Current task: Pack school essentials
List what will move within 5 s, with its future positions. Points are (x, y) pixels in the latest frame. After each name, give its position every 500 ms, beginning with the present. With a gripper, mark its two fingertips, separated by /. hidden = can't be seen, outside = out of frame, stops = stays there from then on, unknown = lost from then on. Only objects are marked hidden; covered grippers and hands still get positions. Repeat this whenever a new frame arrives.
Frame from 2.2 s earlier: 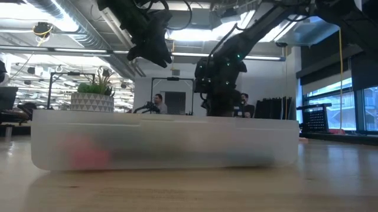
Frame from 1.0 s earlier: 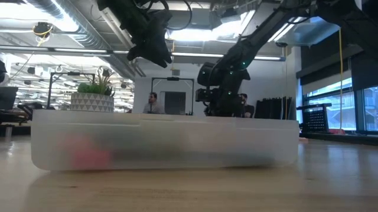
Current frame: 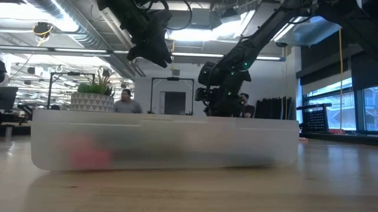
flat peach-colored stick: hidden hidden hidden (205, 97) (200, 87) (191, 69) (182, 52) hidden hidden hidden hidden
robot's left gripper: (167, 66)/(171, 62) (167, 66)/(171, 62) (167, 66)/(171, 63) (166, 57)/(170, 52) (140, 34)/(141, 28) (122, 13)/(121, 3) outside outside outside outside outside
robot's right gripper: (208, 138)/(208, 138) (210, 132)/(209, 132) (200, 119)/(199, 119) (193, 97)/(192, 98) (183, 89)/(183, 90) (165, 66)/(165, 69) (151, 24)/(151, 30) (148, 83)/(147, 87) (145, 101)/(144, 104) (144, 96)/(141, 106) (175, 59)/(172, 70)

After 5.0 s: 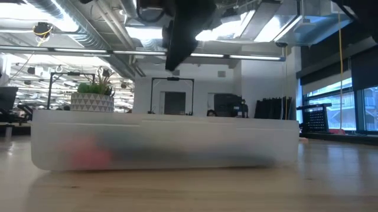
robot's left gripper: outside outside (155, 25)/(156, 20) (180, 46)/(182, 43) (196, 50)/(198, 47) (195, 54)/(197, 51) stops
robot's right gripper: (175, 59)/(172, 70) (200, 53)/(200, 58) (221, 59)/(222, 61) (245, 68)/(246, 70) (260, 82)/(262, 84) (260, 85)/(262, 86) (262, 85)/(265, 86) (266, 87)/(271, 87) (274, 102)/(290, 104) (275, 118)/(299, 120) (278, 127)/(303, 130)

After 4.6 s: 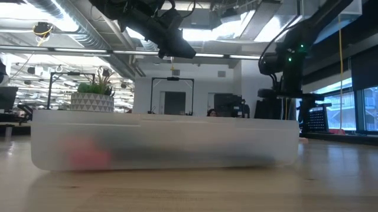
robot's right gripper: (275, 120)/(299, 122) (278, 128)/(304, 131) (269, 124)/(288, 127) (274, 125)/(285, 127) (290, 132)/(291, 128) (293, 141)/(292, 136) (294, 141)/(288, 139) (286, 139)/(279, 139) (278, 135)/(271, 132) (278, 138)/(269, 135) (281, 139)/(271, 137)

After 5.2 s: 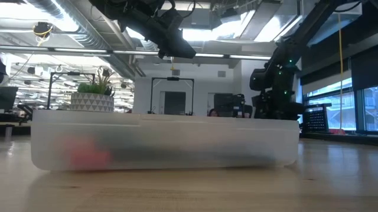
robot's right gripper: (281, 138)/(271, 136) (279, 135)/(269, 134) (280, 139)/(270, 138) (282, 139)/(272, 139) (286, 139)/(275, 140) (285, 138)/(275, 140) (286, 140)/(274, 141) (284, 140)/(274, 140) (286, 137)/(275, 138) (288, 133)/(279, 134) (285, 138)/(274, 136)

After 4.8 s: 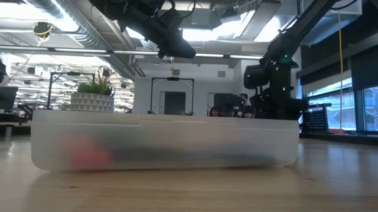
pink patterned eraser: hidden hidden hidden hidden hidden (255, 100) (237, 75) (223, 42) (214, 51) (208, 92) (213, 115)
robot's left gripper: (193, 56)/(196, 54) (193, 56)/(196, 54) (193, 56)/(196, 54) (193, 56)/(196, 54) (193, 56)/(196, 54) (193, 56)/(196, 54) (185, 49)/(187, 47) (165, 15)/(164, 9) outside outside outside
robot's right gripper: (285, 138)/(274, 136) (286, 143)/(275, 140) (285, 143)/(274, 141) (285, 143)/(274, 141) (273, 132)/(265, 131) (256, 111)/(249, 111) (235, 84)/(230, 85) (217, 55)/(213, 58) (214, 28)/(207, 40) (211, 68)/(200, 74) (219, 73)/(203, 79)

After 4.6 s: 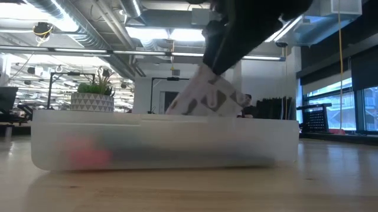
pink patterned eraser: (207, 100) (214, 118) (221, 136) (226, 147) (226, 147) (226, 147) (227, 147) (230, 146) (236, 145) (235, 145) (231, 145)
translucent plastic pencil box: (165, 141) (165, 141) (165, 141) (165, 141) (165, 141) (165, 141) (166, 141) (168, 141) (172, 141) (166, 141) (155, 142)
orange pencil box lid: hidden hidden hidden hidden hidden hidden hidden hidden hidden (155, 117) (138, 101)
robot's left gripper: outside outside outside (113, 11)/(115, 2) (102, 30)/(104, 17) (72, 84)/(69, 71) (57, 131)/(53, 122) (67, 137)/(64, 130) (80, 139)/(78, 133) (74, 144)/(71, 139) (55, 150)/(51, 145)
robot's right gripper: (214, 75)/(201, 79) (226, 69)/(205, 79) (239, 68)/(216, 75) (232, 76)/(221, 81) (225, 82)/(222, 84) (229, 108)/(229, 108) (225, 133)/(225, 133) (218, 137)/(218, 137) (210, 139)/(210, 139) (205, 133)/(205, 133) (196, 120)/(196, 120)

